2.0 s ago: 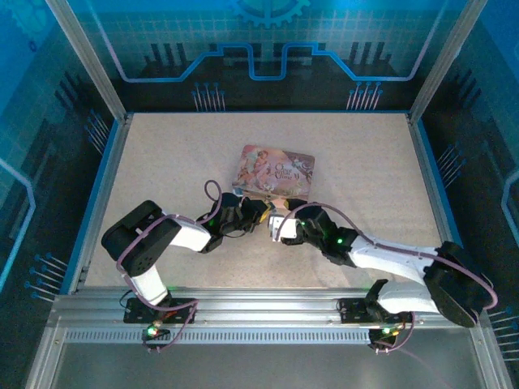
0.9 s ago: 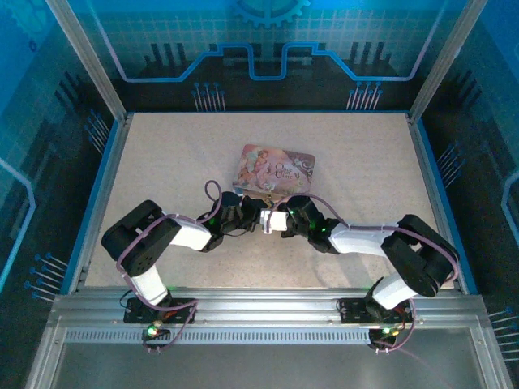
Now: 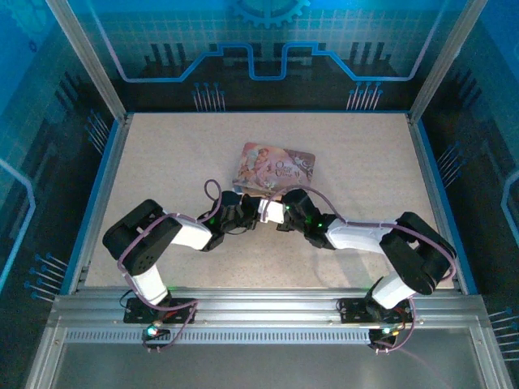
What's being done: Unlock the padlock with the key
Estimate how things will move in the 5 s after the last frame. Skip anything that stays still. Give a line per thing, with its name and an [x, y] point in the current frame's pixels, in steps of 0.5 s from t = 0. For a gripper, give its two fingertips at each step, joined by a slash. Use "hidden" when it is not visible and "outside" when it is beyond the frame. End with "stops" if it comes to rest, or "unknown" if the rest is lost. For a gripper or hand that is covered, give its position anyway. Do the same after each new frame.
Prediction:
pink illustrated tin box: [274, 174] [274, 173] [275, 174] [275, 175] [276, 176] [277, 177] [275, 177] [270, 181] [266, 185] stops
small blue padlock: hidden hidden hidden hidden [277, 206] [278, 208] [279, 209] [278, 213] [270, 215] stops
small silver key: hidden hidden hidden hidden [281, 213] [281, 215] [281, 217] [281, 220] [268, 221] [264, 222] [264, 221]
robot's left gripper: [269, 205]/[269, 204] [269, 204]/[270, 202] [267, 207]/[270, 200] [232, 200]/[239, 186] [215, 167]/[230, 153] [231, 160]/[247, 149] [238, 167]/[252, 158] [227, 177]/[239, 169] [219, 184]/[232, 176] stops
robot's right gripper: [275, 205]/[275, 205] [275, 205]/[275, 205] [274, 208]/[274, 208] [278, 210]/[278, 210] [281, 214]/[281, 214] [281, 217]/[281, 217] [281, 218]/[281, 218] [280, 223]/[281, 223] [284, 228]/[291, 226] [273, 215]/[283, 211] [268, 215]/[277, 211]

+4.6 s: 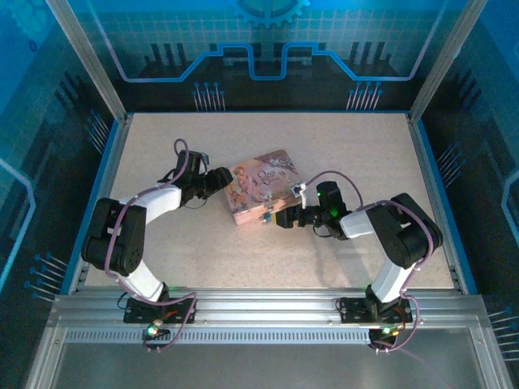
robot's left gripper: [217, 187]/[230, 179] [217, 187]/[230, 179] [217, 187]/[229, 178] [218, 187]/[230, 179] [218, 187]/[231, 179] [218, 187]/[231, 179] [217, 188]/[229, 180] [216, 192]/[228, 184] [213, 194]/[228, 185] [242, 179]/[259, 178] [267, 192]/[281, 194]
robot's right gripper: [272, 217]/[282, 213] [267, 213]/[277, 210] [266, 209]/[274, 205] [268, 210]/[273, 208] [270, 212]/[273, 210] [272, 212]/[273, 212] [274, 211]/[274, 211] [278, 208]/[278, 208] stops

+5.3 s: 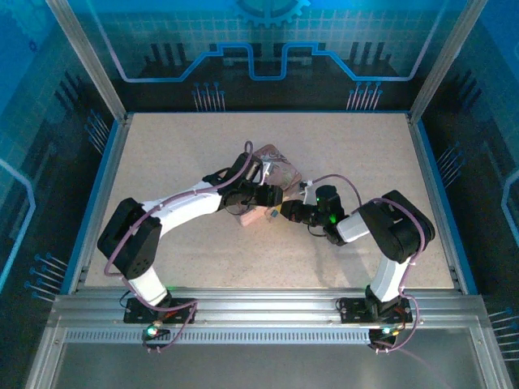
pink illustrated tin box: [259, 184] [259, 184] [259, 184] [258, 184] [257, 184] [256, 184] [255, 184] [251, 184] [247, 183] stops
small blue padlock: [275, 212] [276, 212] [277, 212] [276, 211] [274, 211] [273, 210] [272, 210] [279, 204] [285, 196] [289, 222] [289, 250]
small silver key: [271, 220] [272, 220] [272, 220] [272, 219] [271, 219] [270, 218] [268, 218] [274, 211] [279, 203] [286, 231] [289, 259]
robot's left gripper: [267, 196]/[280, 198] [265, 199]/[278, 201] [262, 201]/[275, 203] [262, 201]/[275, 203] [261, 201]/[275, 203] [261, 201]/[274, 203] [261, 201]/[274, 203] [258, 202]/[271, 204] [253, 200]/[267, 201] [233, 178]/[252, 178] [218, 170]/[238, 168]
robot's right gripper: [278, 207]/[278, 207] [278, 207]/[279, 207] [279, 206]/[279, 206] [279, 206]/[279, 206] [276, 205]/[278, 206] [274, 205]/[276, 206] [276, 205]/[276, 205] [283, 196]/[283, 196] [290, 191]/[290, 191] [295, 224]/[295, 224] [290, 243]/[290, 243]

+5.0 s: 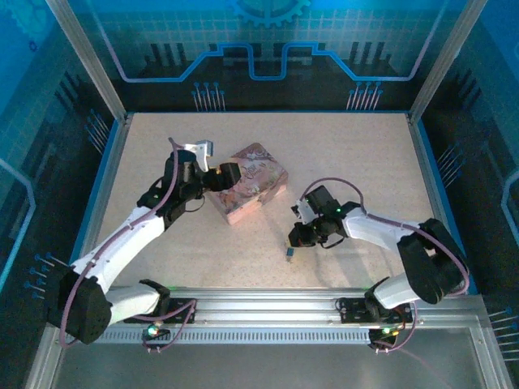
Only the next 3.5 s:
robot's left gripper: [218, 170]/[238, 168] [212, 168]/[232, 165] [191, 167]/[217, 162] [156, 167]/[186, 159] [156, 185]/[186, 180] [166, 182]/[195, 181] [179, 178]/[206, 182] [168, 176]/[196, 176]
robot's right gripper: [290, 243]/[290, 243] [285, 237]/[288, 237] [305, 201]/[312, 200] [339, 189]/[369, 186] [345, 193]/[374, 191] [338, 186]/[365, 183] [335, 183]/[361, 179] [335, 182]/[361, 178]

